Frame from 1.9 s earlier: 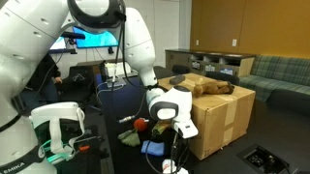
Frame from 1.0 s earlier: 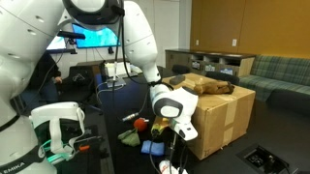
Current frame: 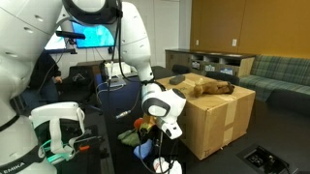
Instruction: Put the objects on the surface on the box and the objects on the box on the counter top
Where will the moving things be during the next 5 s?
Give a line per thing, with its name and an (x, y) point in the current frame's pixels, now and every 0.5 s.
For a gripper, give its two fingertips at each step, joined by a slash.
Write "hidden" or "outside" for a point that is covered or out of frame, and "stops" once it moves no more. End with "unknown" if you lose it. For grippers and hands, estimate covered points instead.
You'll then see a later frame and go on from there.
blue cloth: (143, 149) (139, 147) (141, 136) (151, 114) (162, 92) (169, 83) (176, 80) (182, 79) (190, 80) (196, 81) (194, 86)
gripper: (150, 155)/(152, 143) (144, 153)/(146, 144) (145, 145)/(147, 137) (156, 122)/(157, 115) (170, 94)/(168, 88) (175, 76)/(173, 72) (180, 76)/(179, 74) (187, 76)/(187, 75) (203, 78)/(203, 75) (203, 82)/(203, 80) (207, 89)/(205, 85)

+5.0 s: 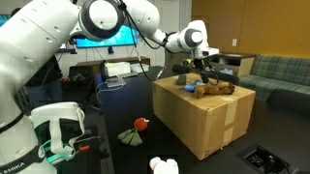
dark grey eraser block: (182, 80) (182, 80) (182, 80) (182, 80) (182, 80) (182, 80) (182, 80) (184, 80) (186, 81) (184, 78) (179, 71)
gripper: (207, 89)/(205, 85) (212, 76)/(209, 73) (211, 66)/(203, 64) (206, 70)/(195, 67) (194, 73)/(182, 69) (183, 73)/(171, 68) (185, 77)/(173, 74) (190, 80)/(177, 77) (194, 84)/(181, 83) (192, 84)/(183, 83) (185, 79)/(176, 78)

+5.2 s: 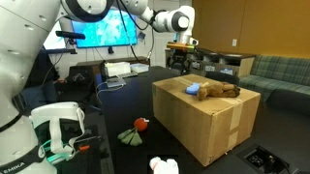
dark grey eraser block: (177, 68) (165, 70) (146, 74) (126, 86) (119, 110) (128, 119) (137, 124) (141, 129) (142, 135) (143, 142) (143, 145)
gripper: (182, 76)/(173, 75) (170, 77)/(162, 74) (155, 81)/(147, 77) (133, 96)/(126, 90) (127, 117)/(124, 111) (134, 125)/(133, 119) (145, 127)/(144, 122) (146, 133)/(147, 126) (146, 131)/(146, 123) (142, 123)/(140, 115) (135, 124)/(132, 116)

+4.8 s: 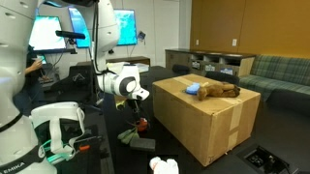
plush carrot with green leaves: (134, 132) (136, 132) (138, 132) (139, 132) (139, 130) (136, 107) (141, 89) (153, 84) (164, 79) (172, 78) (176, 80)
gripper: (138, 124)/(135, 115) (136, 125)/(133, 116) (146, 129)/(141, 120) (150, 135)/(147, 130) (149, 128)/(148, 127) (140, 104)/(139, 103) (147, 81)/(147, 81) (162, 70)/(161, 70) (175, 75)/(174, 75) (182, 80)/(178, 78) (189, 75)/(183, 72)

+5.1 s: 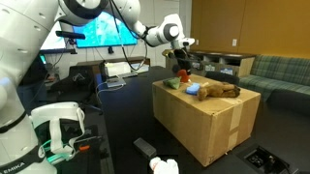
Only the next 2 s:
gripper: (189, 75)/(184, 72) (189, 63)/(183, 62) (175, 50)/(168, 51) (150, 56)/(145, 54) (128, 79)/(126, 72)

